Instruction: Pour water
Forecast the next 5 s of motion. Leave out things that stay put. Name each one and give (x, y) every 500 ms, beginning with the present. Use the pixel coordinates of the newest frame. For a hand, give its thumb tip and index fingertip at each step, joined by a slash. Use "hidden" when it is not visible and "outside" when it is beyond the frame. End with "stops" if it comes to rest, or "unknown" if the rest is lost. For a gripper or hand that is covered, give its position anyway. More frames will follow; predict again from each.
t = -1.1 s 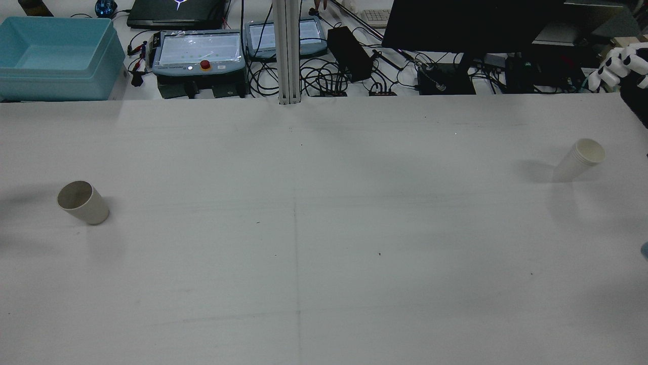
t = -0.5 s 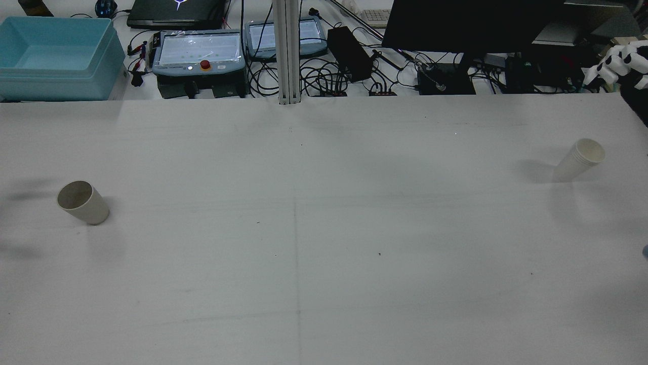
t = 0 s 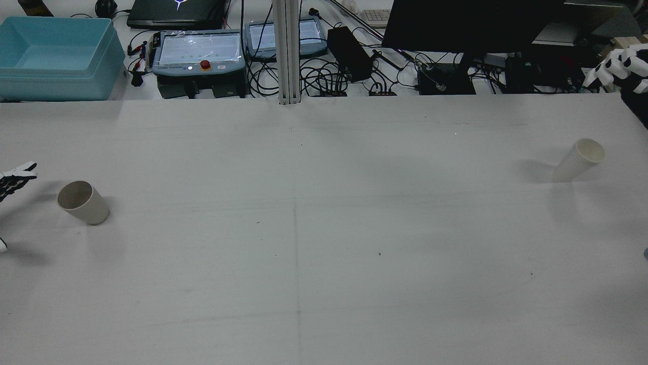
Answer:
left robot hand: (6, 248)/(36, 164) (33, 245)/(58, 164) (53, 244)/(76, 165) (73, 242)/(95, 166) (93, 239)/(114, 164) (90, 240)/(107, 191) (98, 231)/(105, 190) (101, 217)/(103, 186) stops
right robot hand: (635, 91)/(584, 85) (639, 94)/(589, 87) (643, 98)/(594, 92) (646, 102)/(599, 96) (647, 109)/(606, 101) (647, 115)/(613, 102) (647, 122)/(620, 96) (647, 152)/(622, 115) (647, 179)/(642, 135) (647, 180)/(637, 128) (633, 182)/(623, 130)

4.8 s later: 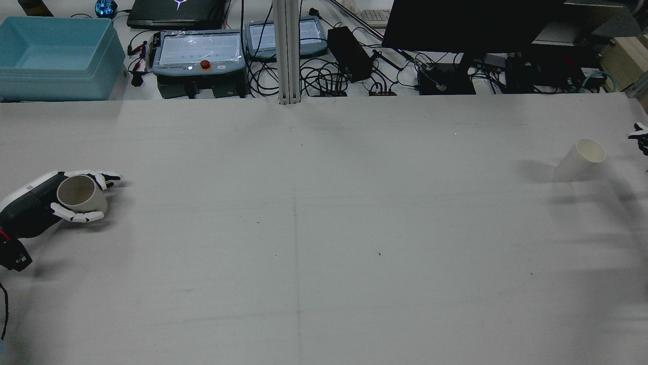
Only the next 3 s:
white paper cup: (579, 160) (579, 160) (579, 160) (577, 159) (563, 152) (545, 137) (536, 125)
right robot hand: (647, 181)/(634, 125) (614, 182)/(609, 136) (596, 181)/(593, 135) (573, 173)/(568, 129) (545, 168)/(542, 141) (523, 153)/(524, 135) (515, 140)/(518, 122)

